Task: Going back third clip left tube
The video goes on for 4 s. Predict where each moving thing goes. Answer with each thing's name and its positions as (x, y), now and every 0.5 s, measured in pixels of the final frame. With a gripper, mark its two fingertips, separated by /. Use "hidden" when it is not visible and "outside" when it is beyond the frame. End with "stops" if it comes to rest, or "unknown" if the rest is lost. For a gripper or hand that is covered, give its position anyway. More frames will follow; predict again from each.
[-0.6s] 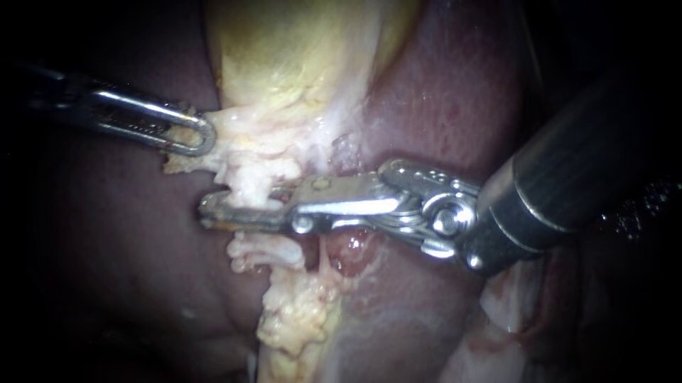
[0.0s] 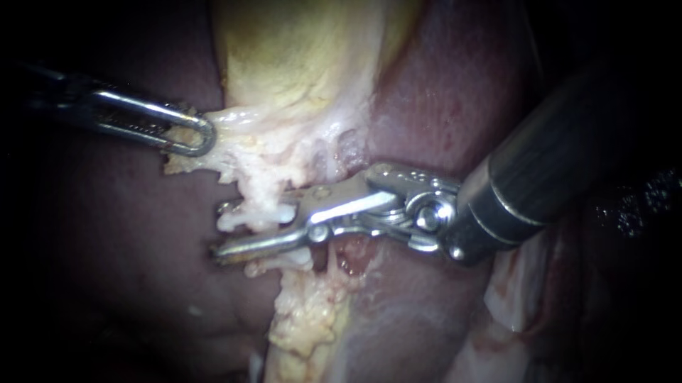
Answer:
white surgical clip: (257, 216) (265, 214) (272, 211) (271, 212) (264, 211) (262, 209) (262, 208) (269, 207) (276, 206)
left gripper: (215, 139)/(209, 131) (214, 139)/(207, 131) (212, 139)/(206, 131) (212, 139)/(206, 131) (213, 139)/(207, 131) (213, 139)/(206, 131) (212, 139)/(206, 131) (221, 141)/(214, 132) (230, 143)/(223, 134)
right gripper: (221, 207)/(212, 254) (250, 197)/(239, 245) (280, 187)/(265, 235) (286, 189)/(278, 238) (247, 197)/(242, 255) (281, 200)/(280, 263) (337, 202)/(339, 268) (373, 201)/(378, 269) (397, 199)/(405, 269)

